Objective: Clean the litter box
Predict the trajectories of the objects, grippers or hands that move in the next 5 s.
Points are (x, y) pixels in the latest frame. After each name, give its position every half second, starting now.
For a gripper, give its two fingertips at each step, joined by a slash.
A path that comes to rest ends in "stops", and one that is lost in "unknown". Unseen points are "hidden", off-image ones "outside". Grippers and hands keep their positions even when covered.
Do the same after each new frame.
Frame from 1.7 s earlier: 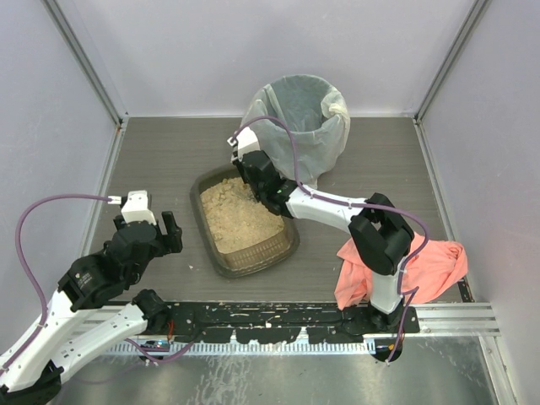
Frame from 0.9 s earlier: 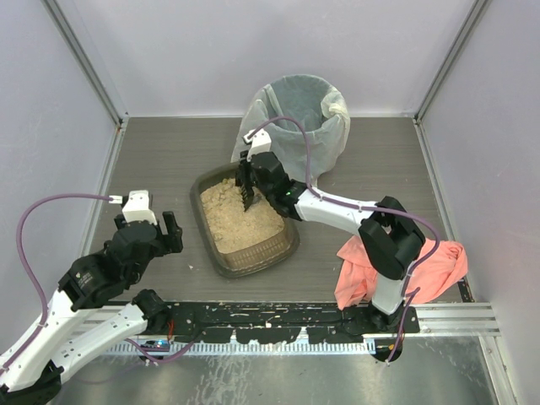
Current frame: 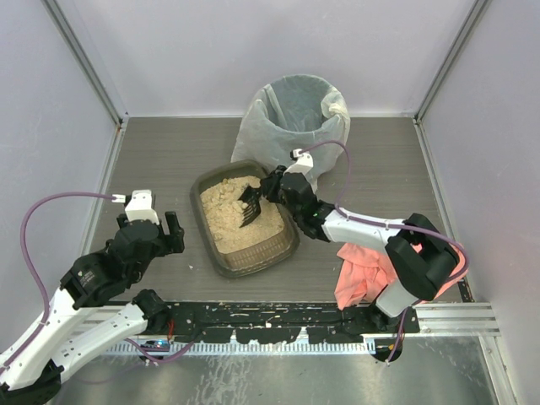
black slotted litter scoop: (258, 197) (261, 200) (263, 199) (273, 197) (273, 201) (273, 197) (265, 200) (261, 197) (260, 202) (260, 192) (292, 138)
oblong beige clump: hidden (237, 208) (238, 204) (246, 200) (247, 204) (254, 200) (243, 206) (238, 205) (238, 213) (237, 203) (268, 146)
small round beige clump: hidden hidden (245, 200) (252, 198) (254, 201) (259, 195) (246, 199) (240, 197) (239, 204) (238, 195) (272, 137)
robot's left gripper: (153, 230)/(183, 229) (154, 230)/(183, 229) (155, 230)/(184, 229) (159, 224)/(189, 223) (161, 221)/(193, 221) (156, 225)/(189, 224) (155, 226)/(188, 225) (158, 227)/(190, 226) stops
robot's right gripper: (262, 181)/(266, 182) (267, 184)/(271, 185) (278, 184)/(280, 186) (297, 184)/(297, 186) (295, 186)/(295, 188) (295, 182)/(296, 184) (286, 182)/(286, 183) (284, 179)/(284, 180) (280, 183)/(281, 185) (282, 173)/(283, 175) (316, 114)/(317, 116)

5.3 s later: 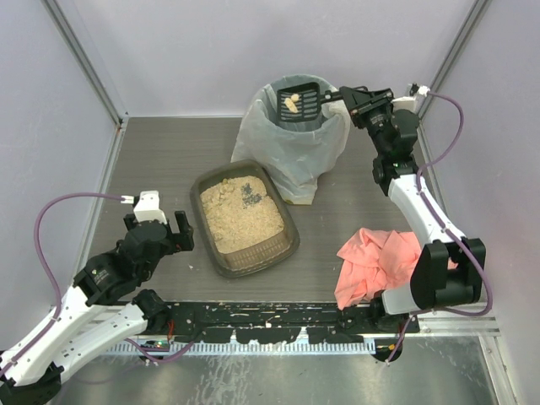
black slotted litter scoop: (315, 100) (323, 92) (326, 94) (304, 99) (276, 105) (263, 144) (256, 180) (261, 180) (263, 181) (264, 183) (262, 186)
robot's left gripper: (159, 229)/(192, 227) (158, 229)/(190, 227) (158, 230)/(190, 228) (156, 230)/(189, 227) (157, 230)/(190, 228) (163, 229)/(196, 227) (190, 222)/(215, 221) (202, 223)/(215, 223) (203, 224)/(209, 223) (197, 225)/(216, 225) (190, 231)/(212, 231)
robot's right gripper: (341, 89)/(342, 92) (344, 79)/(347, 80) (334, 80)/(338, 79) (330, 62)/(335, 60) (283, 84)/(288, 82) (243, 154)/(247, 152) (253, 165)/(257, 164) (260, 161)/(265, 159) (262, 164)/(266, 163) stops

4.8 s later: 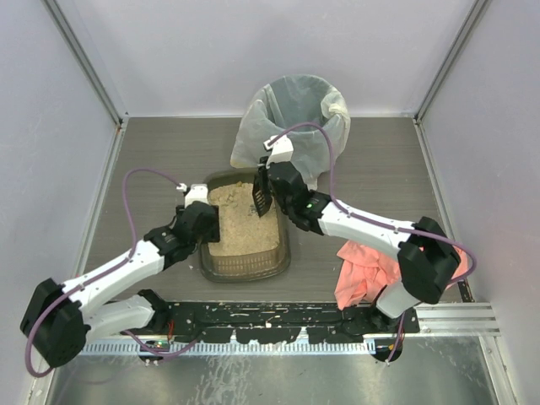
black slotted litter scoop: (263, 187) (259, 185) (256, 188) (256, 189) (256, 190) (255, 194) (255, 197) (257, 197) (254, 198) (250, 200) (251, 203)
robot's left gripper: (195, 227)/(215, 227) (189, 234)/(210, 234) (189, 235)/(211, 235) (190, 236)/(213, 237) stops
robot's right gripper: (261, 170)/(265, 169) (255, 161)/(260, 160) (251, 167)/(255, 165) (251, 169)/(255, 168) (247, 172)/(252, 170) (247, 177)/(251, 175) (246, 179)/(250, 178) (259, 177)/(264, 177) (258, 179)/(262, 179) (250, 183)/(254, 184) (252, 187)/(255, 188)

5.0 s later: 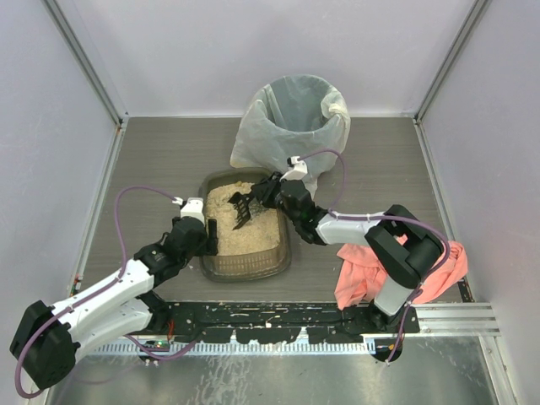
black slotted litter scoop: (251, 202) (252, 203) (252, 203) (244, 204) (244, 205) (247, 206) (257, 205) (265, 204) (264, 206) (264, 203) (263, 200)
robot's right gripper: (252, 187)/(256, 188) (256, 188)/(259, 189) (255, 189)/(258, 190) (243, 189)/(246, 190) (243, 191)/(246, 191) (253, 187)/(256, 188) (269, 186)/(272, 187) (286, 190)/(288, 192) (286, 189)/(287, 191) (287, 183)/(287, 186) (283, 183)/(283, 185)

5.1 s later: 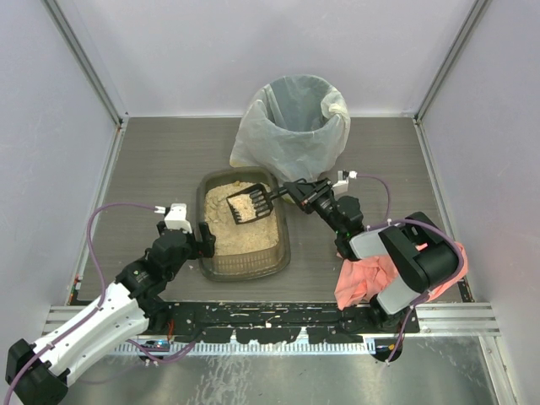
black slotted litter scoop: (263, 199) (263, 198) (263, 198) (263, 198) (265, 197) (265, 190) (271, 171) (295, 116) (328, 96) (322, 83) (322, 81)
oblong beige clump: (240, 204) (240, 204) (242, 203) (245, 203) (249, 202) (247, 193) (251, 172) (275, 114) (312, 97) (294, 105) hidden
robot's right gripper: (285, 183)/(285, 185) (287, 183)/(288, 185) (285, 183)/(286, 185) (290, 185)/(291, 187) (290, 183)/(291, 185) (288, 181)/(289, 183) (291, 159)/(292, 161) (330, 101)/(331, 104) (349, 89)/(352, 91) (336, 71)/(340, 70) (329, 70)/(334, 69)

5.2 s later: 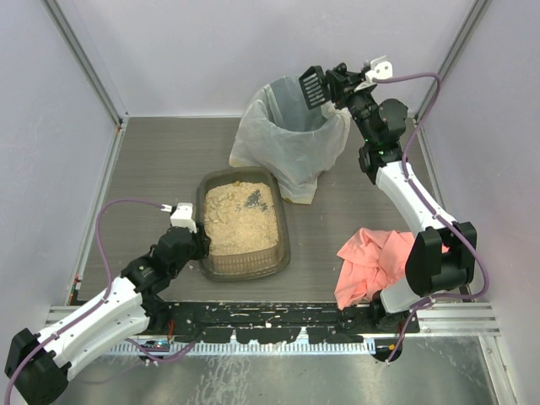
black slotted litter scoop: (322, 83) (309, 72) (257, 156) (261, 182) (256, 187) (248, 189) (245, 192) (248, 194) (251, 196) (259, 196) (267, 196)
robot's right gripper: (329, 71)/(334, 69) (320, 57)/(325, 56) (261, 140)/(265, 138) (257, 164)/(262, 163) (254, 167)/(258, 166) (240, 171)/(244, 170) (250, 172)/(254, 172) (250, 176)/(253, 177) (256, 181)/(259, 182) (269, 181)/(272, 183) (297, 179)/(299, 181)

